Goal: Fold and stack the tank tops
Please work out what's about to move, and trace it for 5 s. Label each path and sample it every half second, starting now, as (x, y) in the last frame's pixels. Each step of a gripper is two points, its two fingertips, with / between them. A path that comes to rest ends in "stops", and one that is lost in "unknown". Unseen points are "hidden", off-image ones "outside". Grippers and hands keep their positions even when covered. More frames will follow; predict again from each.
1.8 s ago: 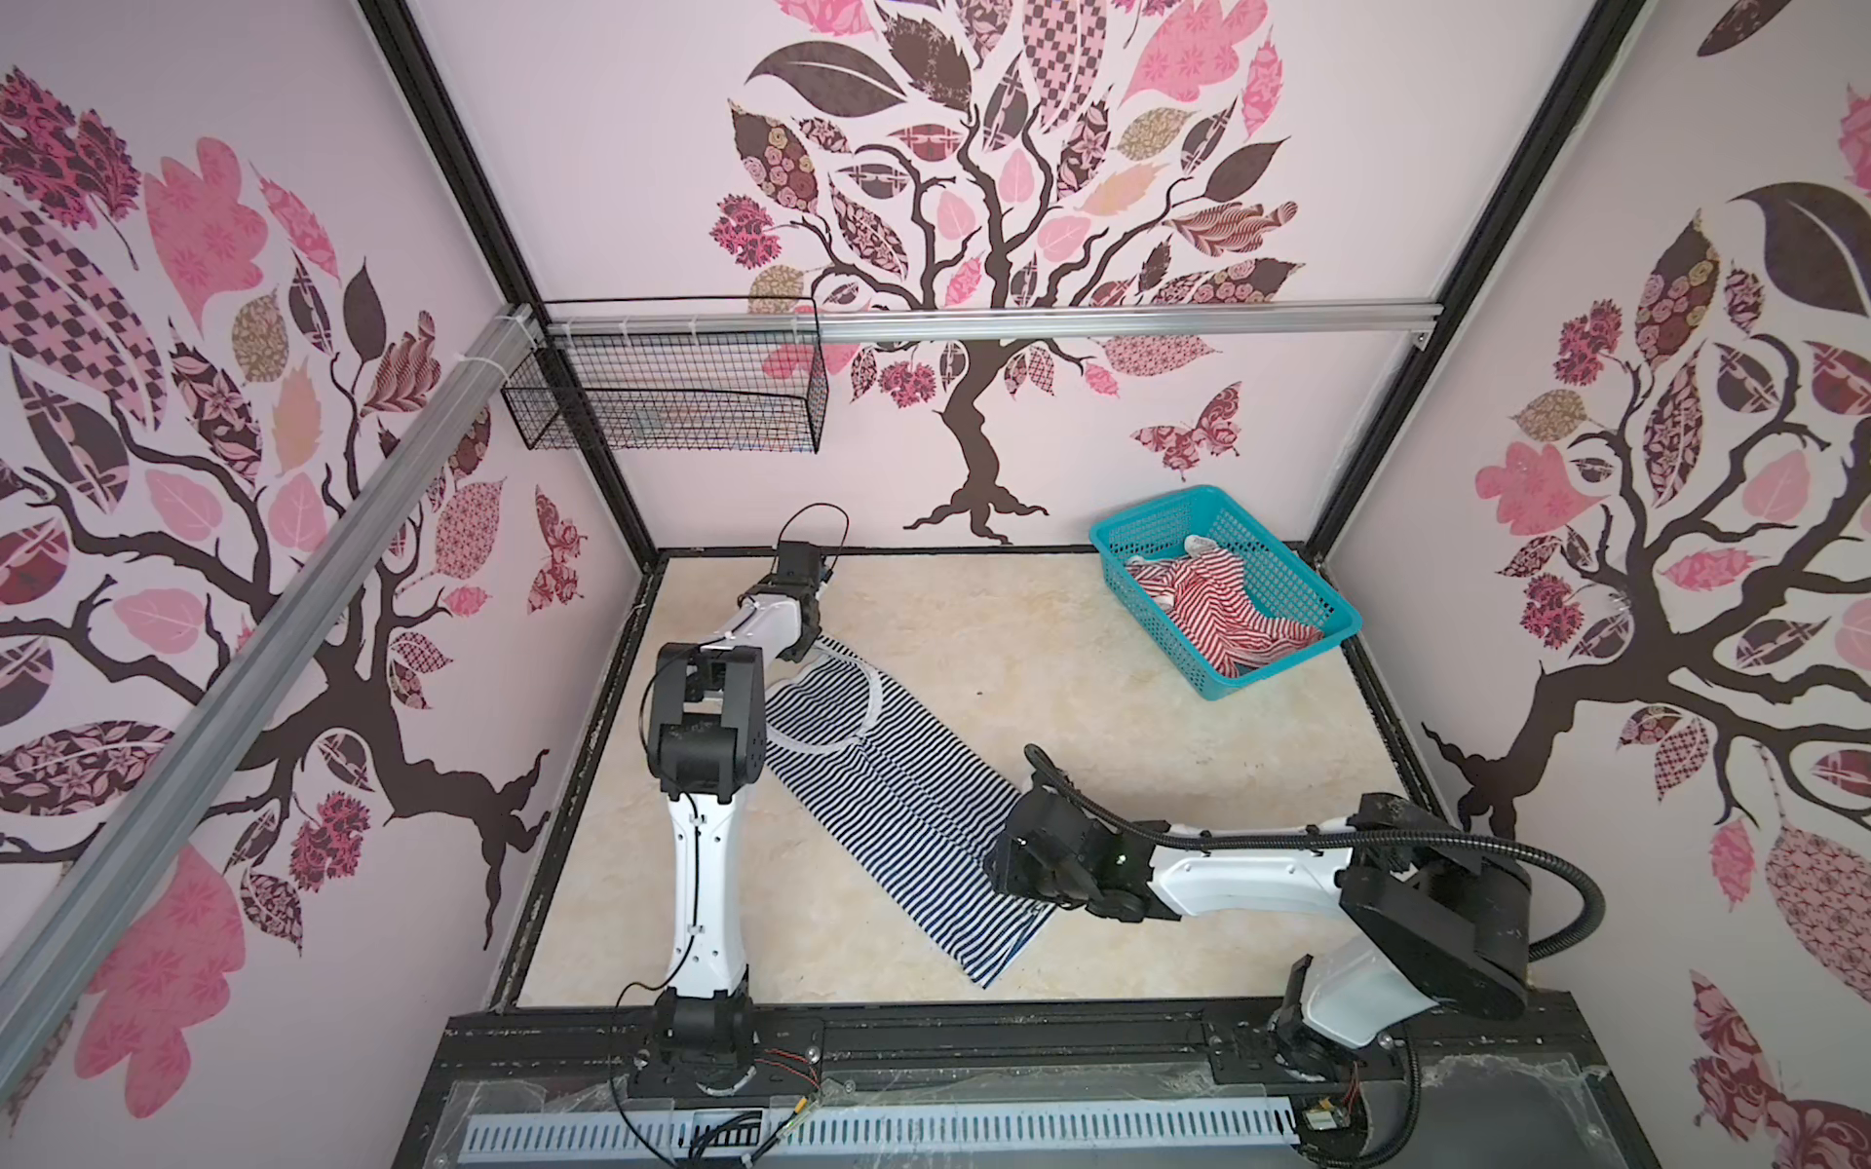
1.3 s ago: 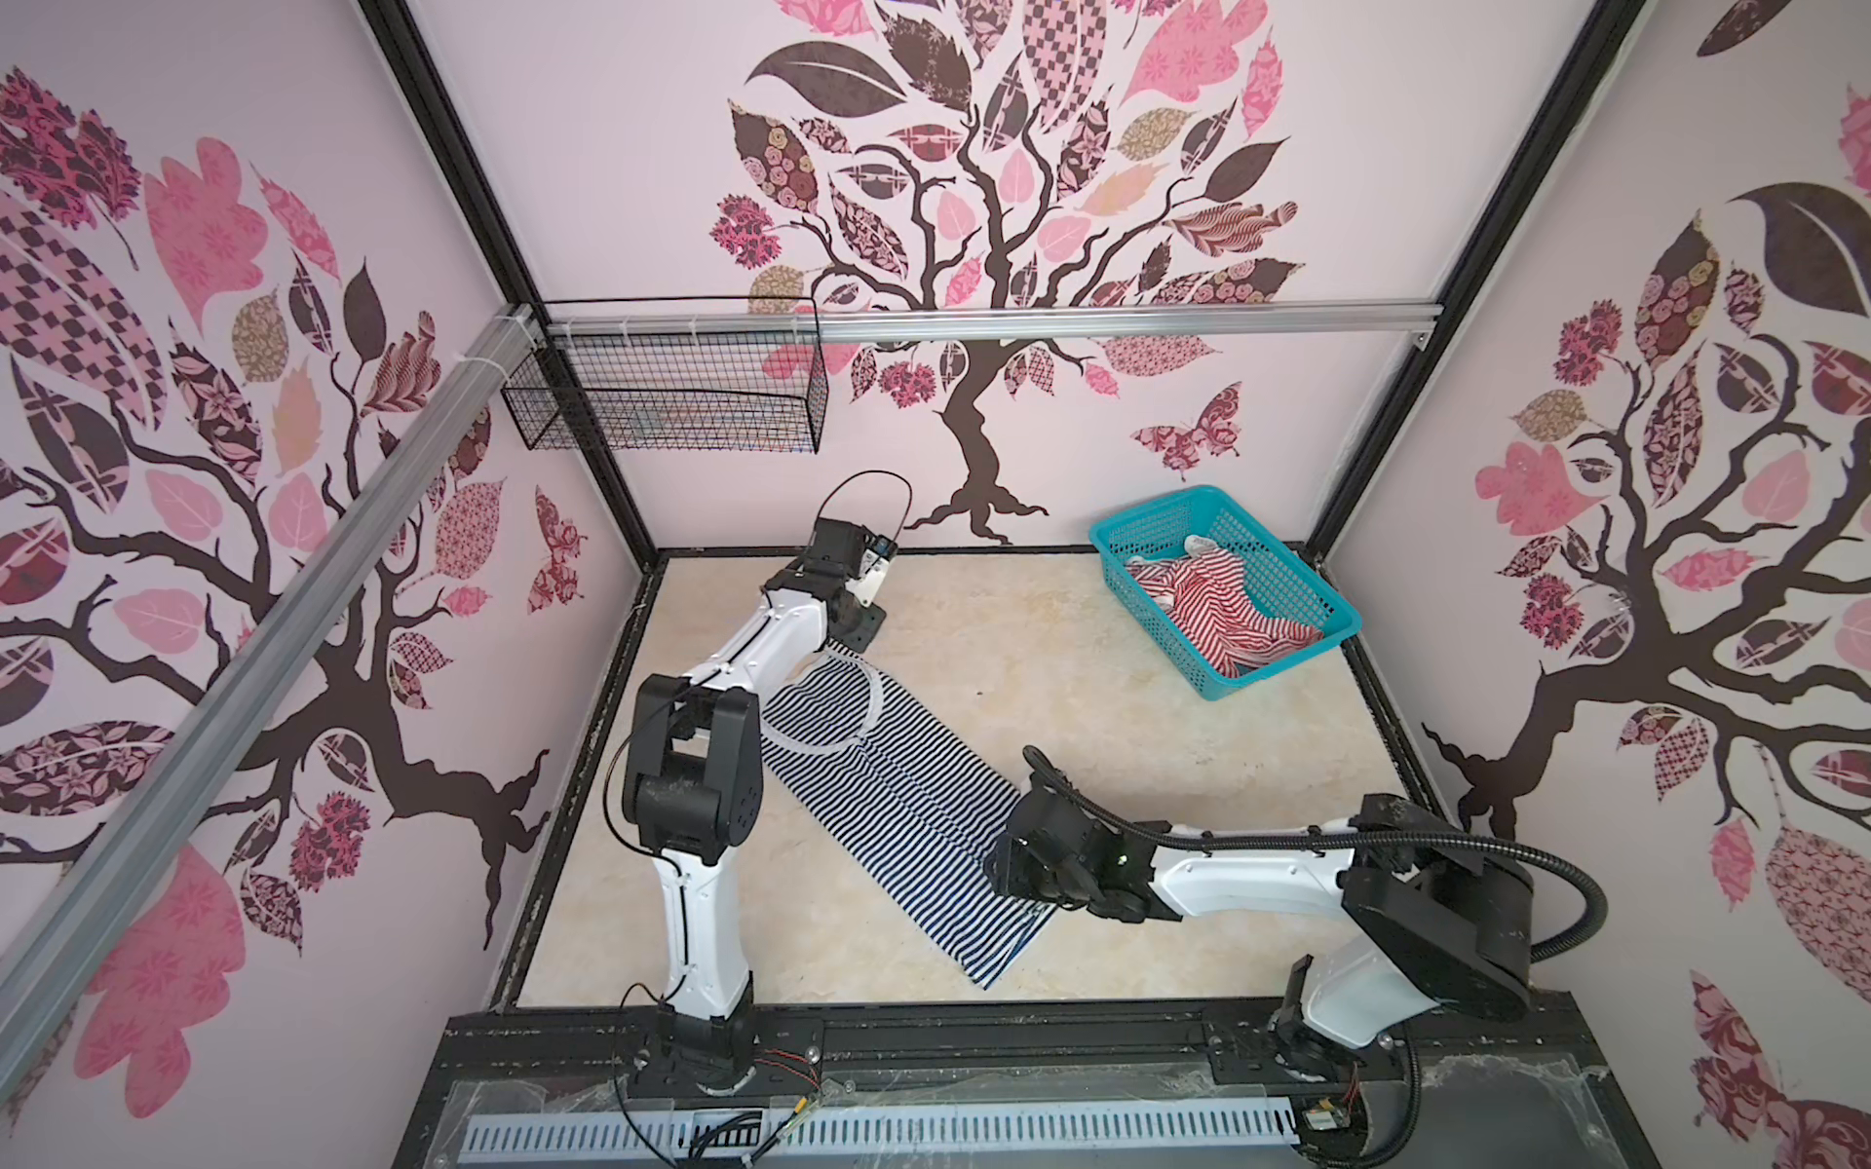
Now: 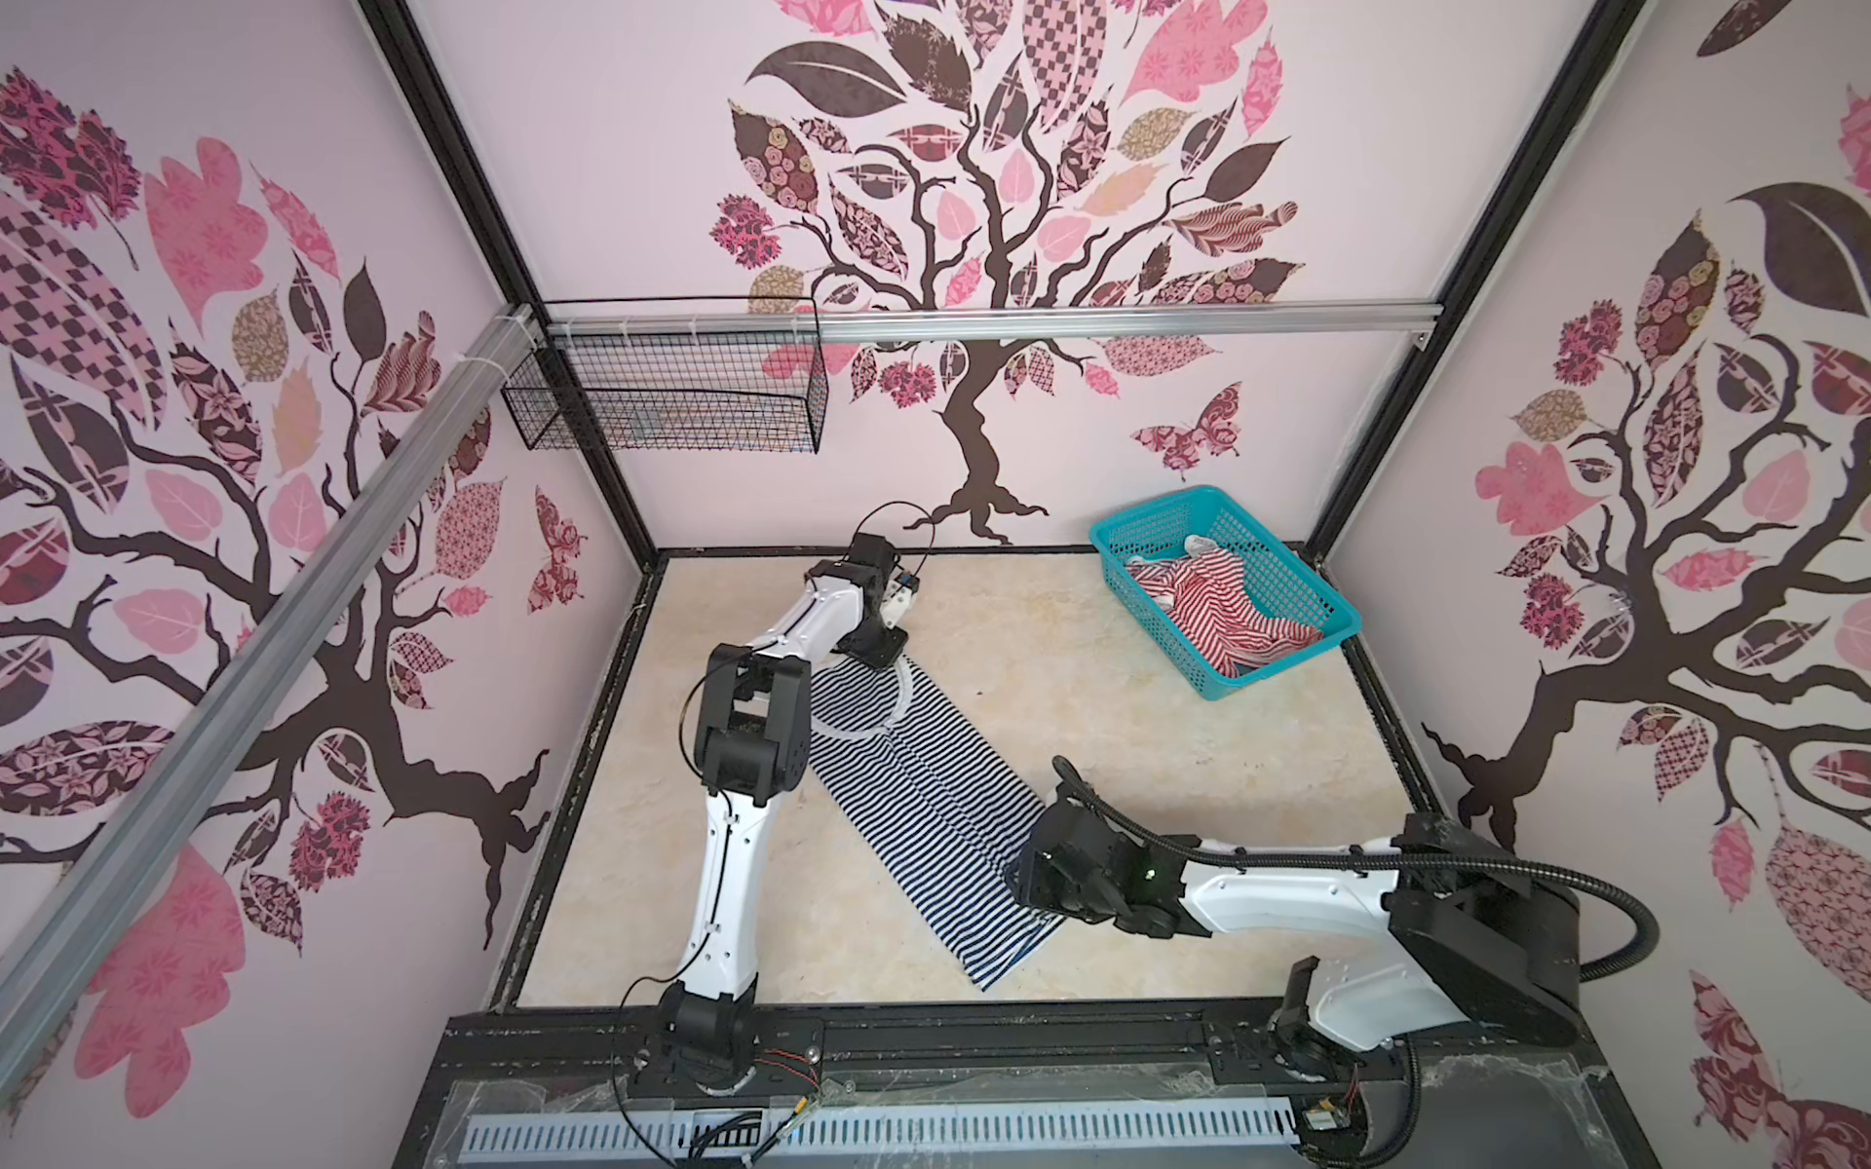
navy and white striped tank top: (930, 810) (927, 792) (927, 792) (927, 792) (934, 780) (944, 763) stops
left gripper: (880, 666)/(889, 663) (927, 646)/(935, 643) (865, 677)/(881, 677) (844, 715)/(858, 717) (876, 704)/(887, 703) (899, 680)/(910, 678) (827, 750)/(845, 749) (794, 904)/(818, 896) (816, 924)/(842, 918) (857, 928)/(871, 923) (865, 927)/(877, 921)
right gripper: (1014, 891)/(1011, 874) (965, 921)/(962, 903) (994, 888)/(989, 869) (1004, 875)/(999, 856) (983, 896)/(980, 878) (964, 909)/(961, 891) (982, 905)/(979, 881) (1025, 923)/(1022, 897) (1003, 918)/(1000, 894) (1010, 915)/(1010, 899) (1016, 897)/(1016, 883)

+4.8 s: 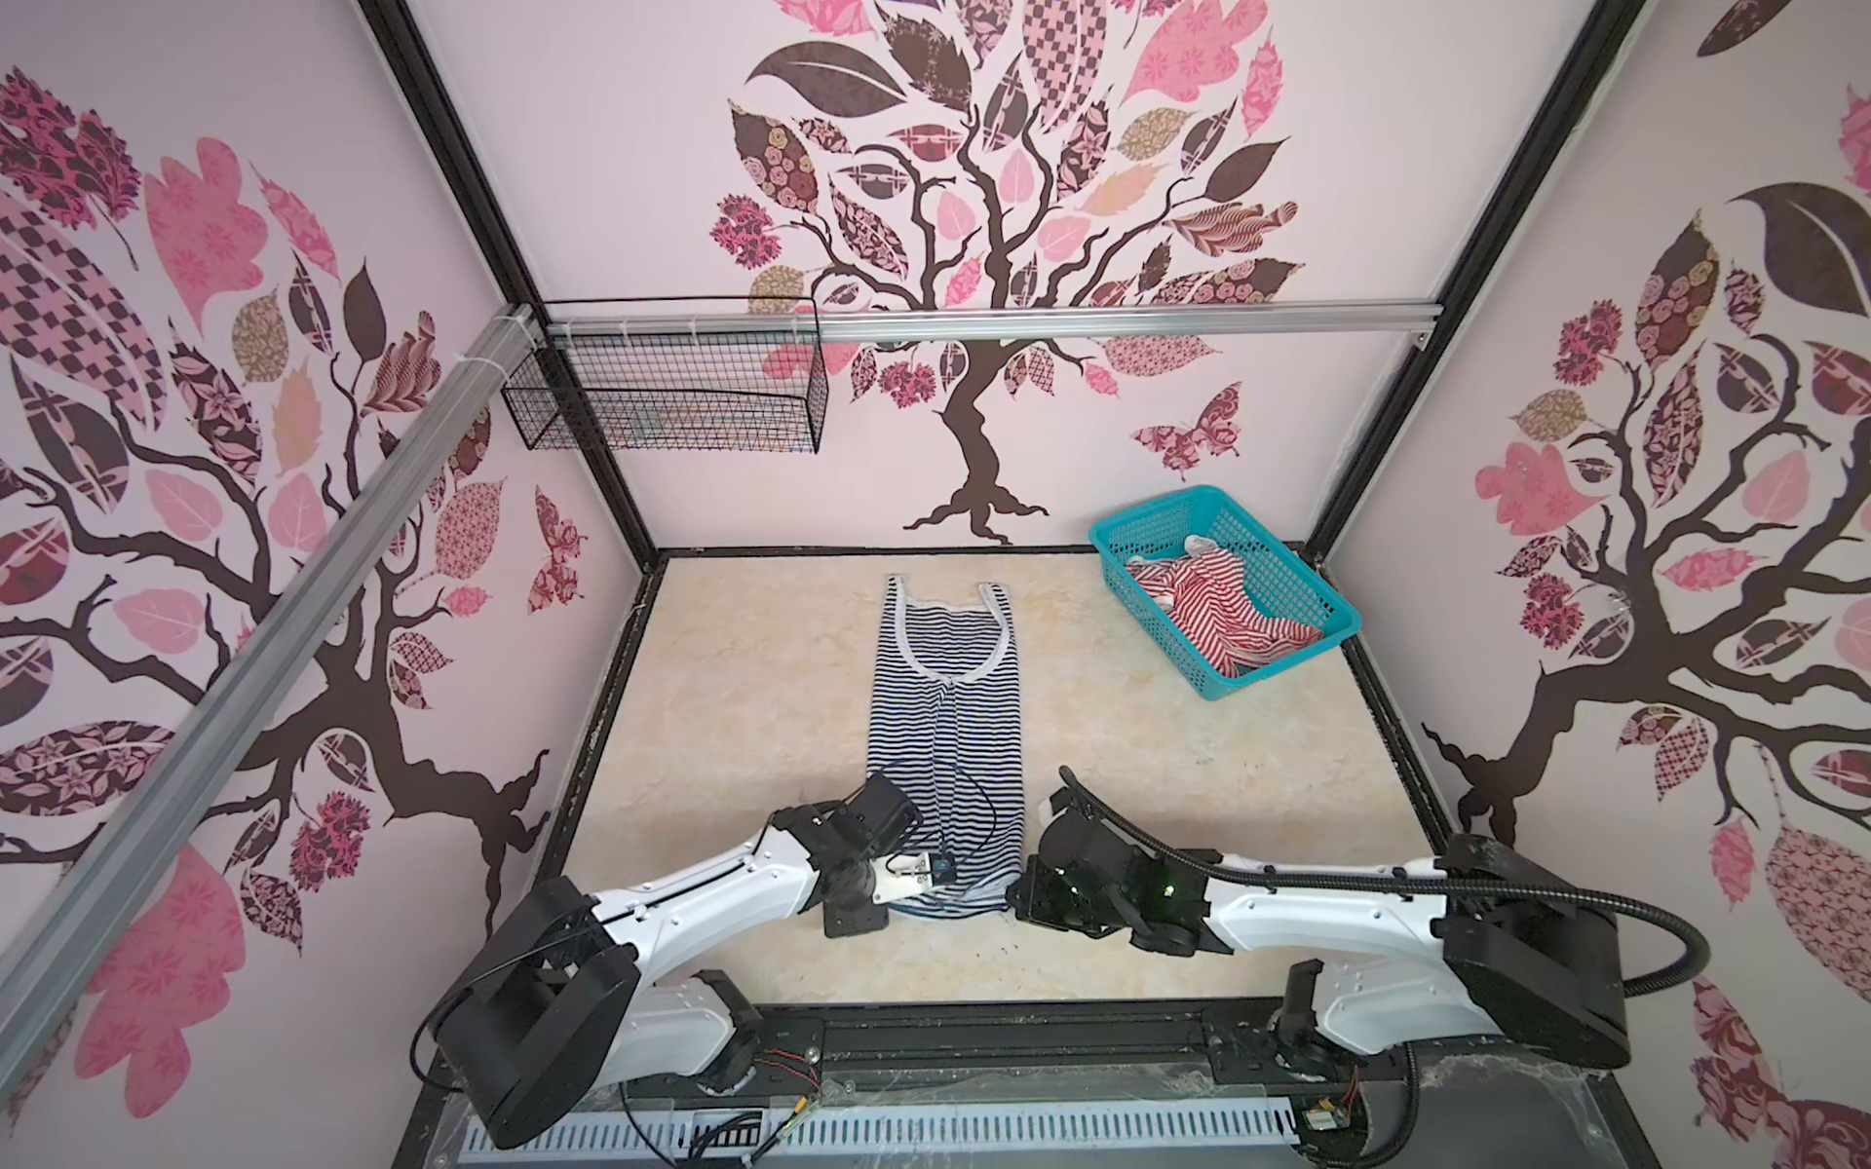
left gripper: (865, 929)/(877, 924) (865, 924)/(877, 918) (866, 887)/(877, 881) (868, 803)/(877, 797) (866, 770)/(874, 764) (868, 753)/(877, 748) (868, 759)/(877, 753) (868, 748)/(877, 742) (877, 721)/(888, 713) (857, 739)/(871, 731) (839, 821)/(860, 812)
right gripper: (1014, 909)/(1014, 894) (1018, 880)/(1018, 867) (1022, 838)/(1022, 826) (1025, 776)/(1025, 765) (1012, 751)/(1012, 739) (1012, 730)/(1012, 718) (1006, 750)/(1006, 739) (997, 757)/(997, 745) (995, 719)/(995, 708) (1003, 710)/(1003, 696) (1011, 812)/(1009, 792)

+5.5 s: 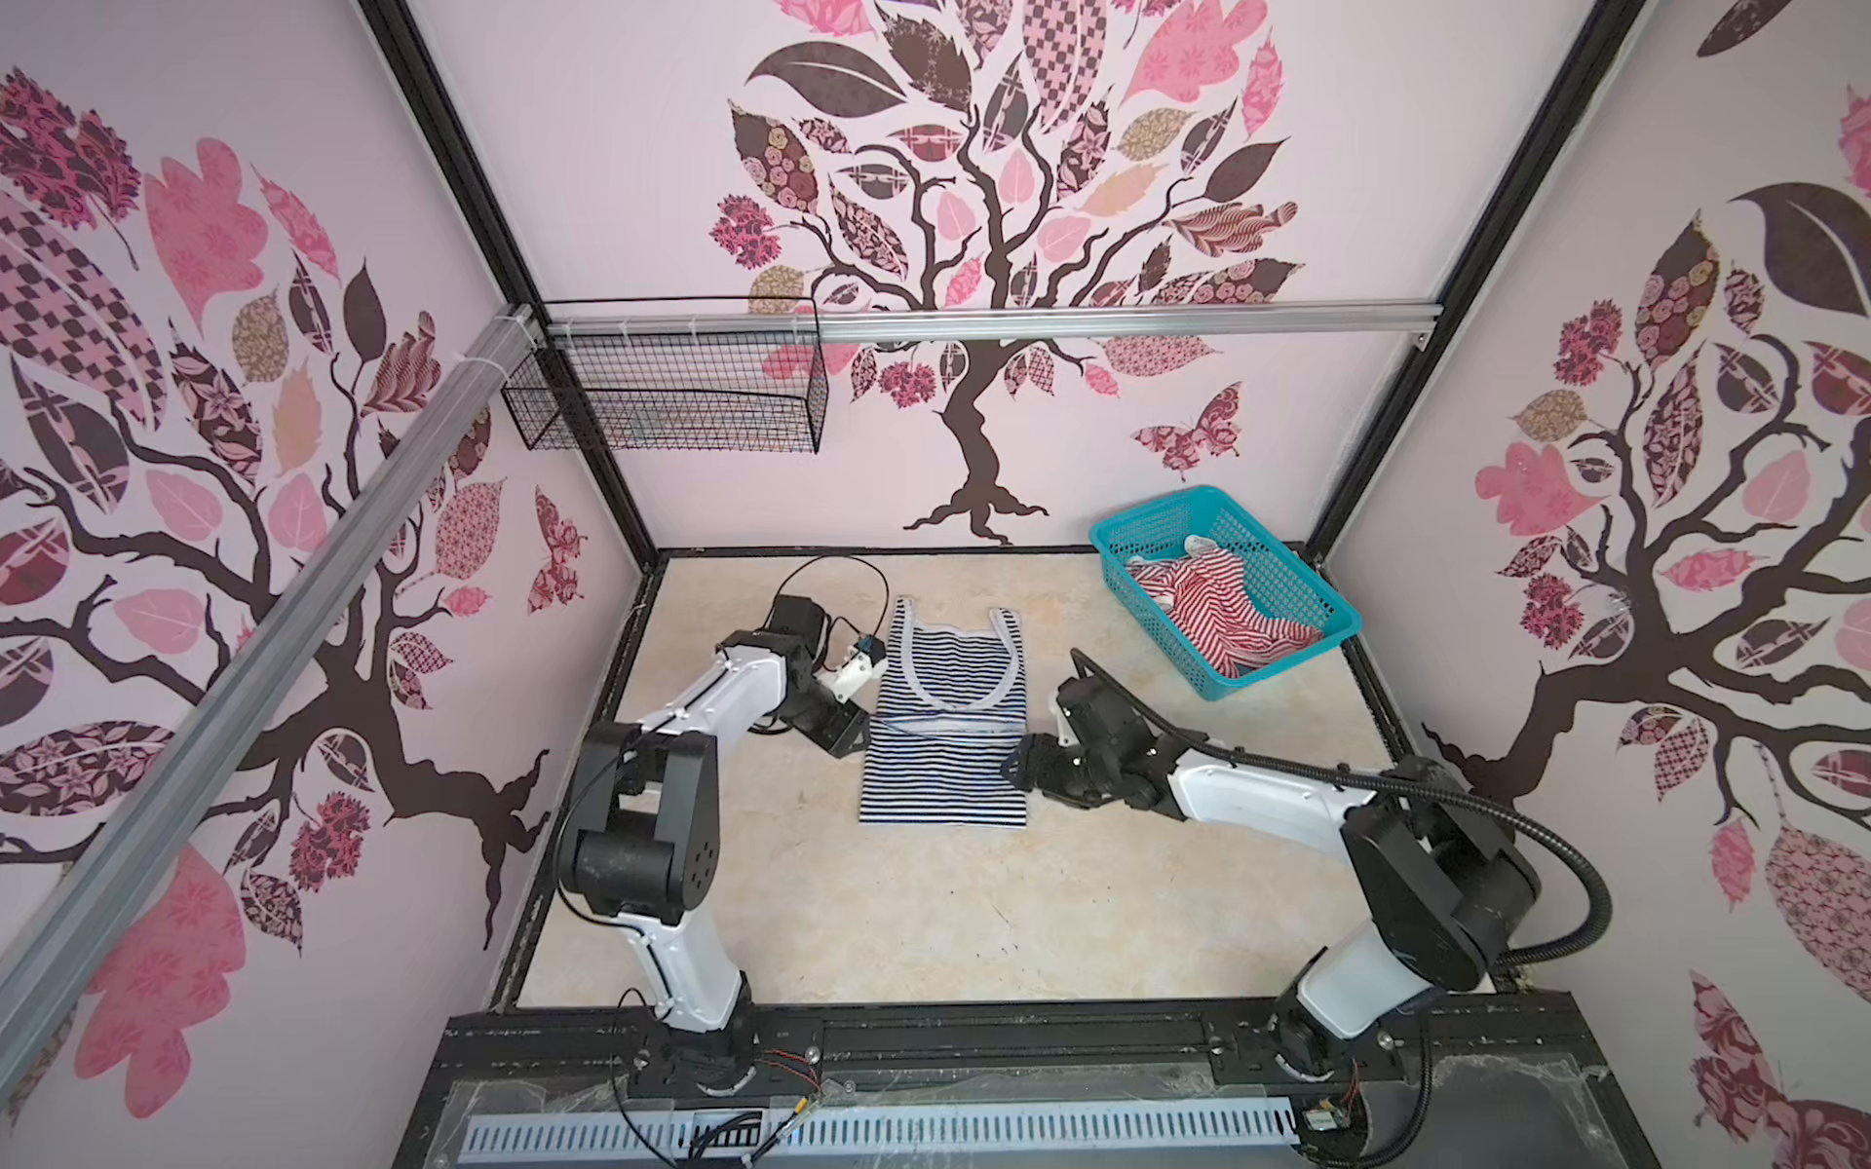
left gripper: (842, 757)/(862, 748) (861, 738)/(875, 727) (868, 732)/(880, 722) (869, 730)/(880, 722) (871, 723)/(880, 717) (873, 713)/(882, 707) (876, 698)/(885, 691) (879, 684)/(888, 675) (884, 675)/(892, 666) stops
right gripper: (1011, 780)/(1009, 760) (1003, 732)/(1002, 716) (1003, 715)/(1003, 701) (1006, 716)/(1006, 704) (1006, 716)/(1006, 704) (1008, 712)/(1008, 700) (1012, 705)/(1012, 693) (1016, 698)/(1016, 687) stops

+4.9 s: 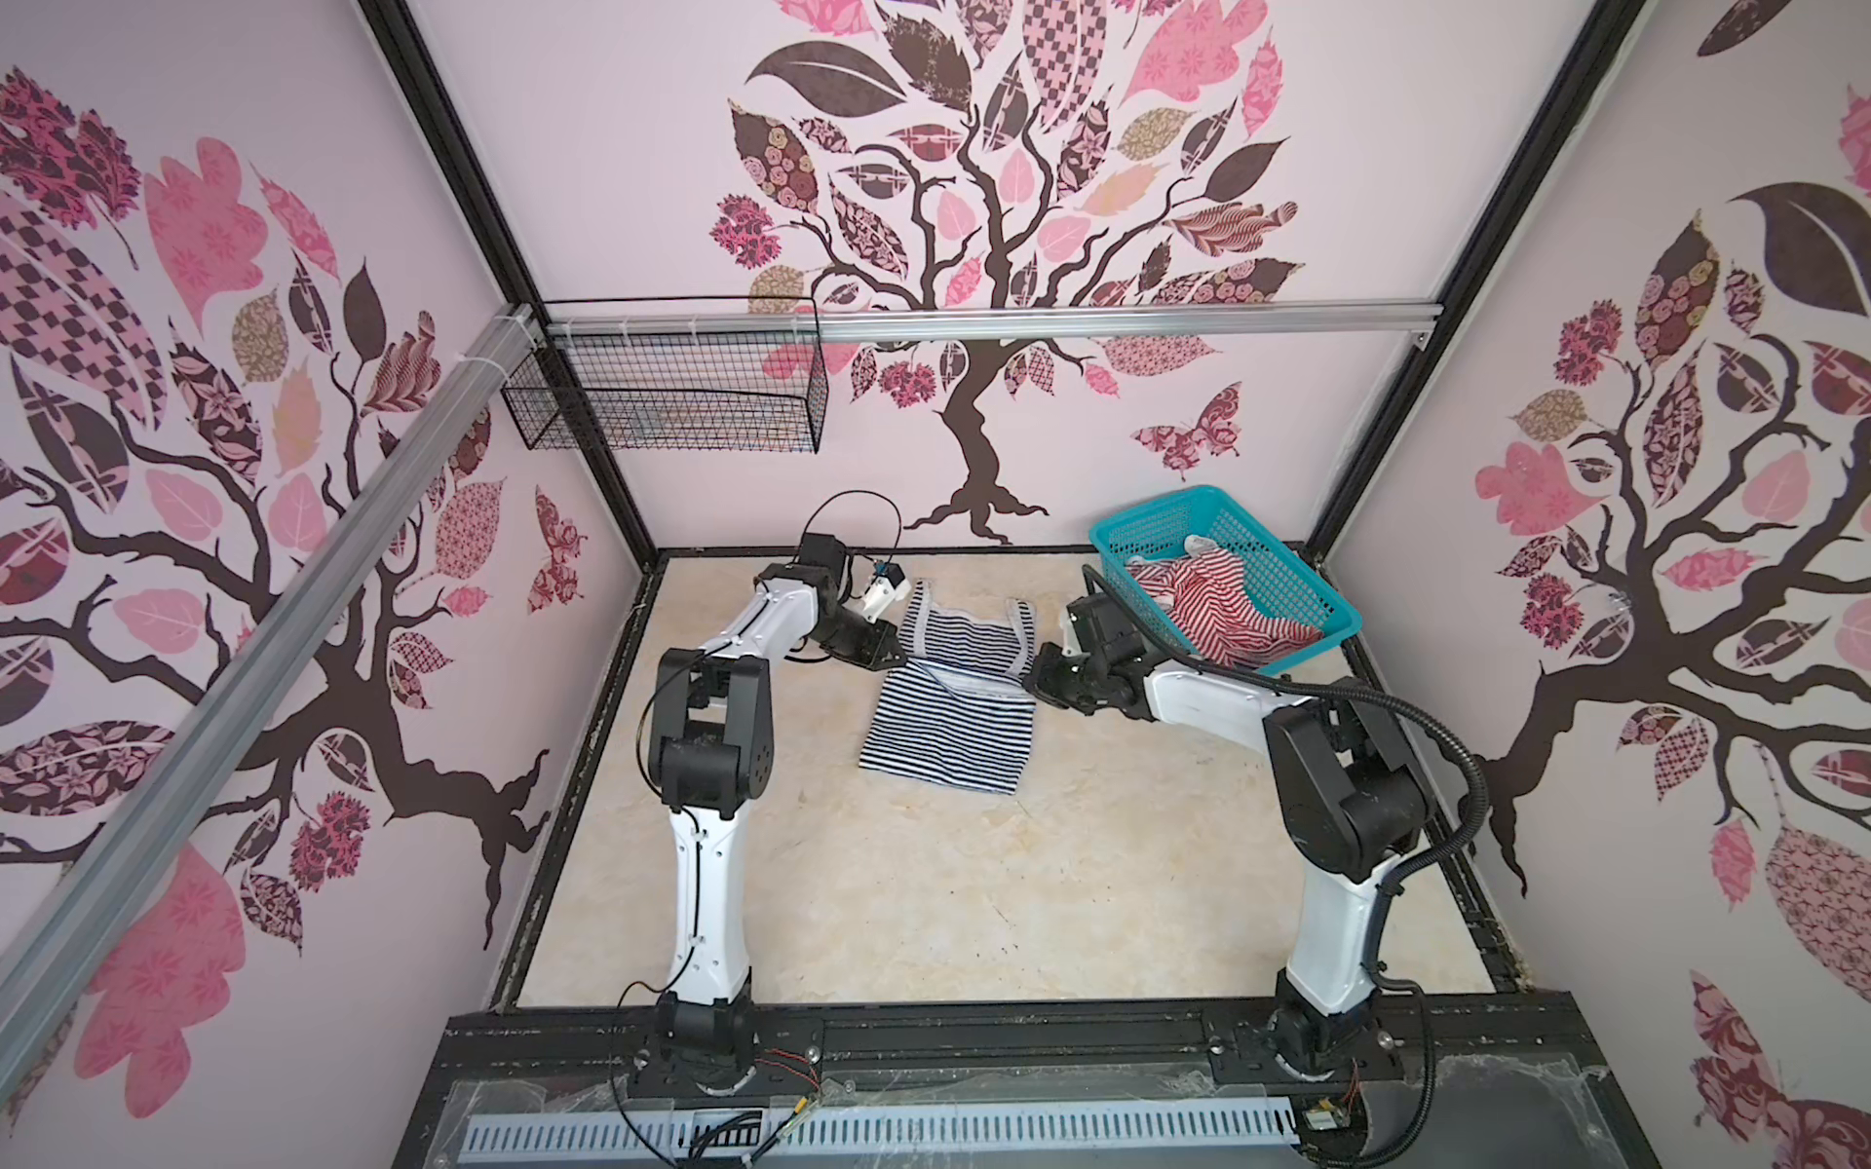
left gripper: (895, 666)/(903, 658) (893, 672)/(903, 663) (892, 678)/(903, 669) (898, 666)/(909, 658) (874, 690)/(889, 678) (847, 772)/(868, 758) (842, 820)/(866, 805) (857, 824)/(883, 810) (861, 819)/(881, 808) (866, 820)/(881, 811) (872, 842)/(884, 835)
right gripper: (1023, 690)/(1023, 678) (1020, 691)/(1020, 679) (1017, 693)/(1017, 681) (1006, 684)/(1006, 672) (1006, 652)/(1006, 634) (1013, 739)/(1011, 722) (1014, 787)/(1011, 771) (1009, 789)/(1006, 774) (1010, 791)/(1009, 778) (1013, 794)/(1013, 783) (1022, 805)/(1022, 793)

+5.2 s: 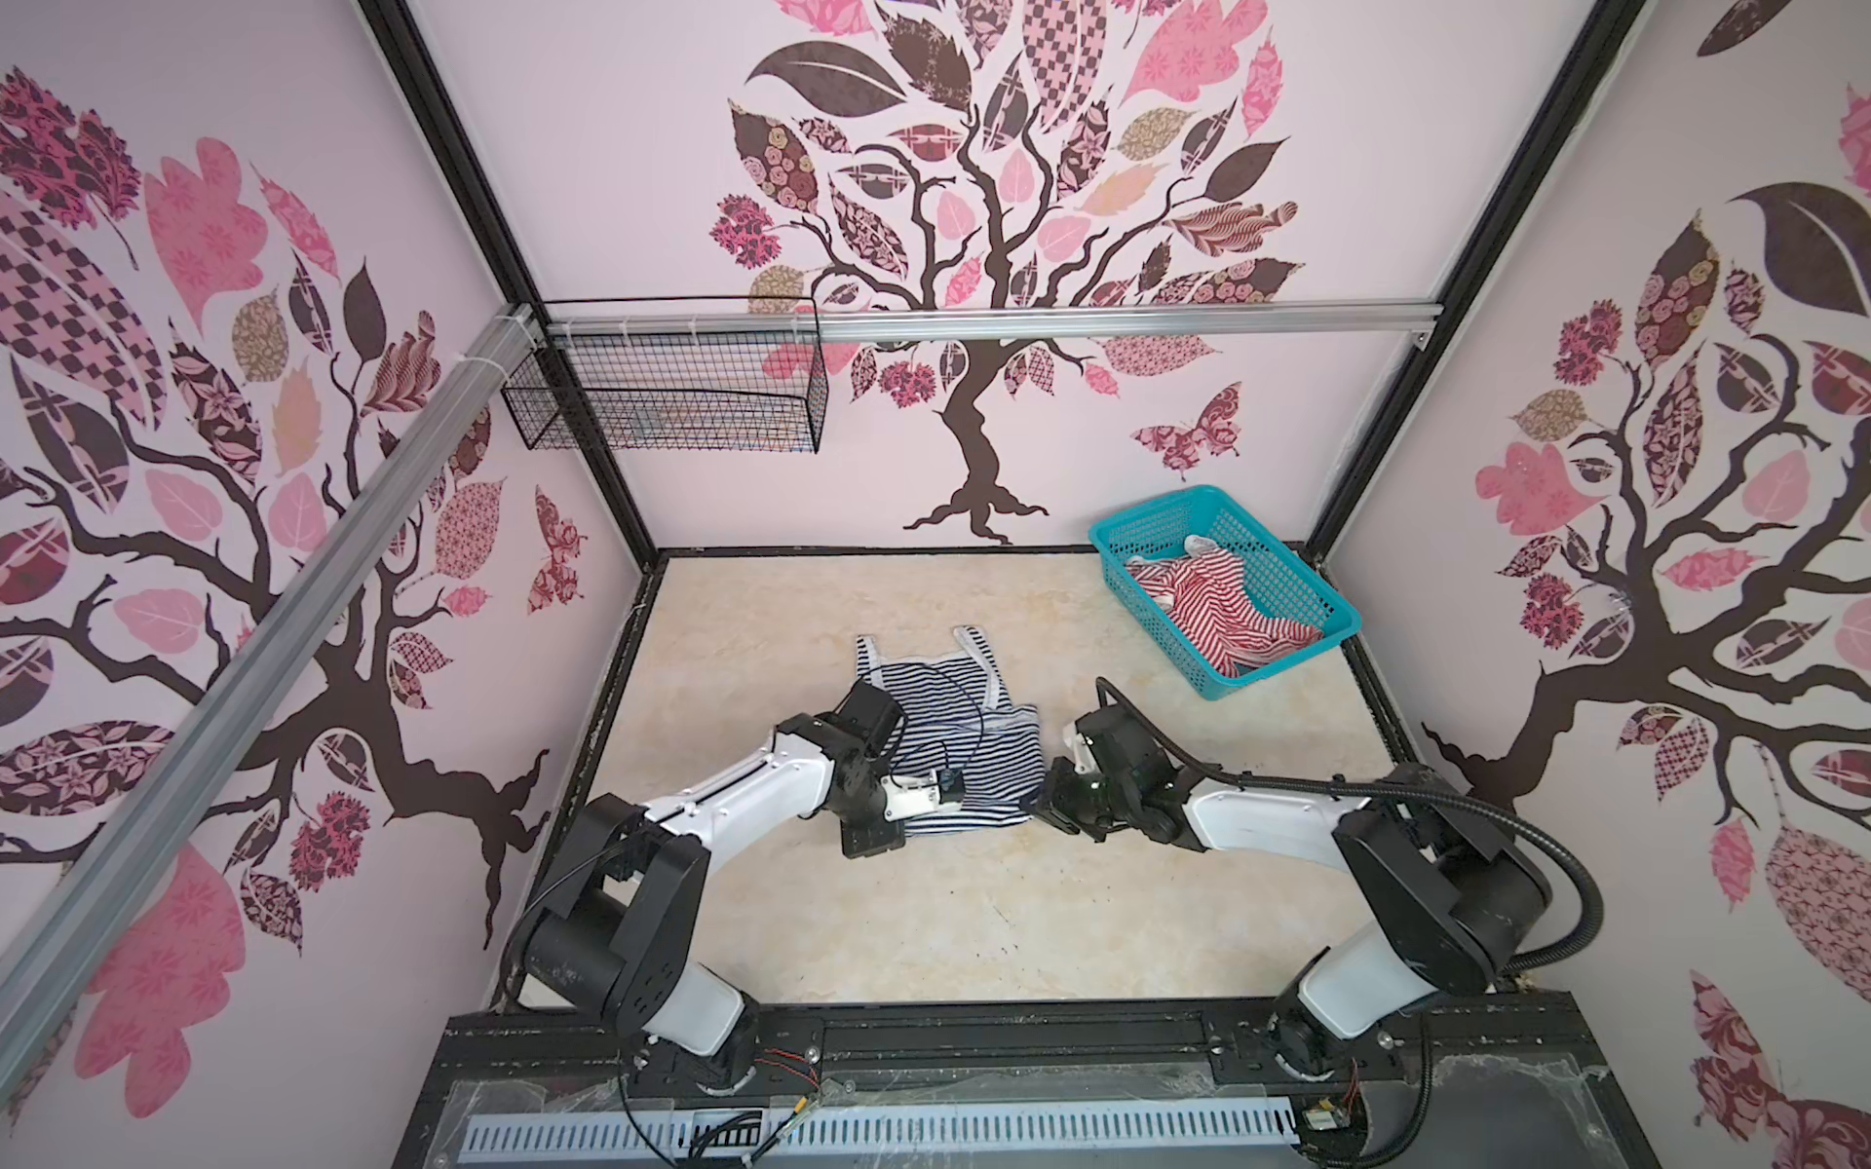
navy and white striped tank top: (953, 742) (988, 833) (973, 821) (953, 810) (947, 803) (939, 799) (931, 796) (926, 787) (909, 775) (885, 762) (853, 737)
left gripper: (874, 850)/(886, 845) (935, 947)/(947, 941) (924, 883)/(933, 874) (868, 789)/(880, 783) (852, 797)/(863, 789) (844, 800)/(857, 791) (842, 798)/(857, 789) (842, 798)/(857, 789) (848, 786)/(862, 777) (858, 767)/(872, 758) (835, 749)/(849, 740)
right gripper: (1026, 810)/(1026, 798) (1073, 850)/(1073, 839) (1035, 777)/(1035, 766) (956, 736)/(953, 725) (945, 726)/(943, 714) (938, 723)/(936, 711) (933, 724)/(931, 713) (935, 715)/(932, 703) (936, 735)/(933, 722) (938, 775)/(935, 761) (929, 775)/(926, 761)

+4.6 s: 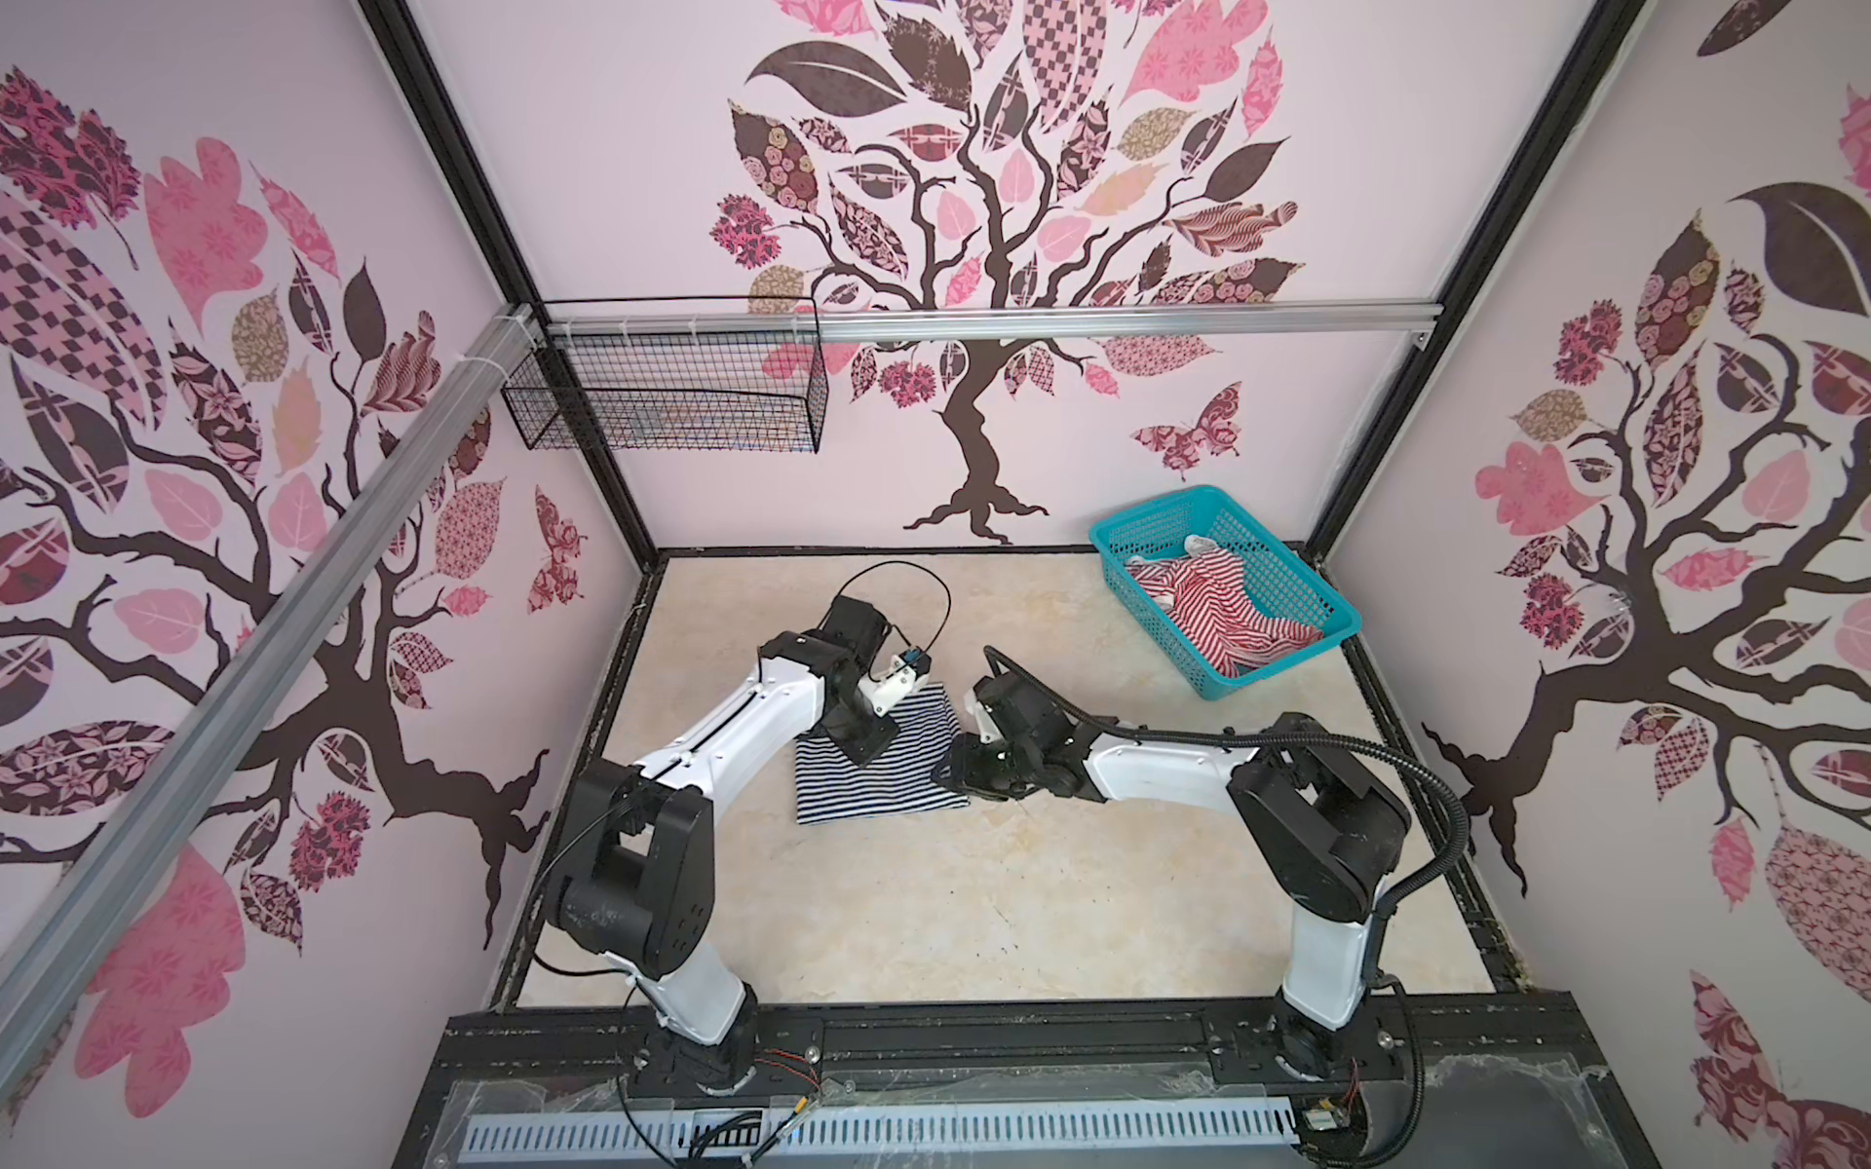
navy and white striped tank top: (880, 760) (846, 732) (812, 703) (778, 675) (762, 678) (733, 680) (712, 685) stops
red and white striped tank top: (1219, 608) (1219, 608) (1219, 608) (1219, 608) (1219, 608) (1219, 608) (1219, 608) (1219, 608) (1219, 608) (1173, 663) (1107, 771)
left gripper: (860, 763)/(874, 754) (828, 745)/(843, 736) (797, 728)/(812, 719) (766, 710)/(781, 701) (819, 696)/(833, 687) (789, 708)/(804, 699) (769, 710)/(784, 701) (777, 675)/(794, 666) (827, 718)/(847, 704) (831, 739)/(852, 725) (828, 769)/(848, 754)
right gripper: (938, 783)/(935, 769) (927, 773)/(924, 759) (915, 764)/(912, 749) (903, 754)/(901, 739) (1037, 680)/(1034, 660) (1163, 621)/(1158, 601) (1186, 604)/(1174, 587) (1184, 619)/(1170, 604) (1192, 620)/(1183, 608) (1144, 610)/(1139, 598) (1029, 676)/(1025, 665)

